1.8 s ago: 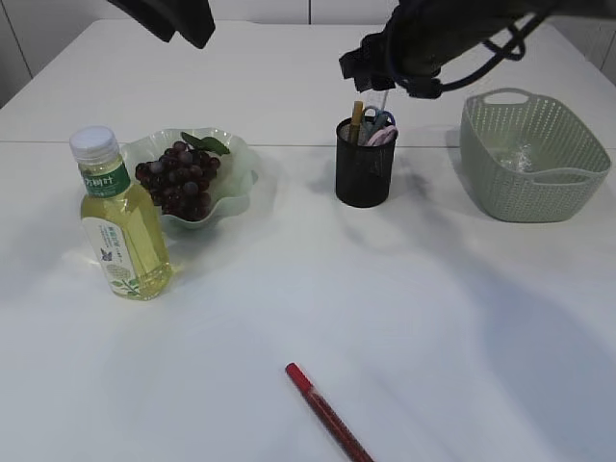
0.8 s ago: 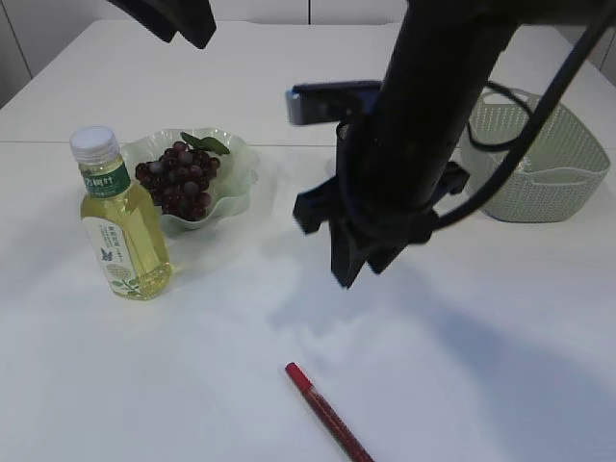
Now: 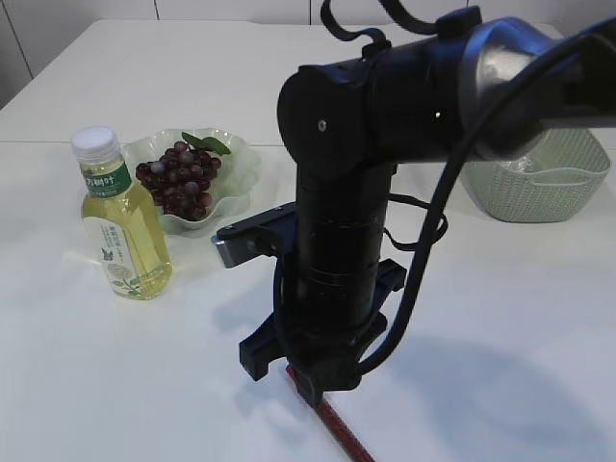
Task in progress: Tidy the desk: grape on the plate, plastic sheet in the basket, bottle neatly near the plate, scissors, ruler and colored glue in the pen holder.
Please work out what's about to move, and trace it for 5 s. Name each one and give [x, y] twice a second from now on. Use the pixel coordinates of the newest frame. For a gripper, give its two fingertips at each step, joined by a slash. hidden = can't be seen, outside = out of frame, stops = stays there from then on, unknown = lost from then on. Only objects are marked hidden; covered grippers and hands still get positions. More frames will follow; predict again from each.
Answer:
red glitter glue pen: [334, 420] [334, 420] [334, 420] [334, 420] [334, 418] [329, 405] [340, 364] [327, 206] [356, 55] [354, 35] [351, 74]
robot's right gripper: [306, 397]/[335, 376] [301, 424]/[327, 402] [307, 418]/[332, 396] [311, 427]/[336, 406] [315, 424]/[333, 409] [317, 414]/[325, 407] [321, 352]/[329, 346] [317, 231]/[324, 226] outside [350, 17]/[356, 14] [348, 52]/[354, 50]

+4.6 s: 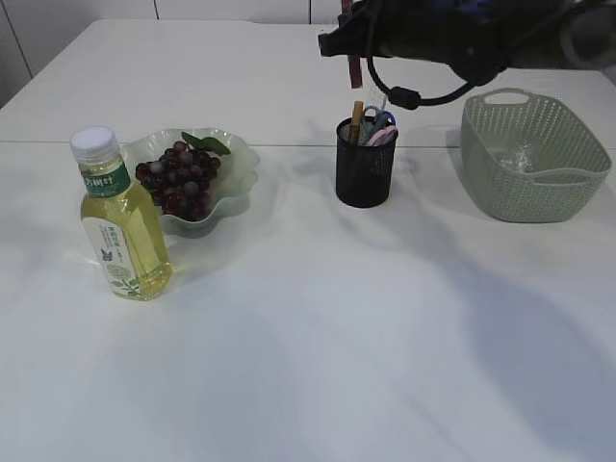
red glitter glue pen: [350, 39] [352, 82] [353, 125] [354, 155] stops
robot's right gripper: [350, 24]/[357, 22] [349, 53]/[355, 51] [353, 67]/[360, 65] [345, 79]/[374, 69] outside outside outside stops

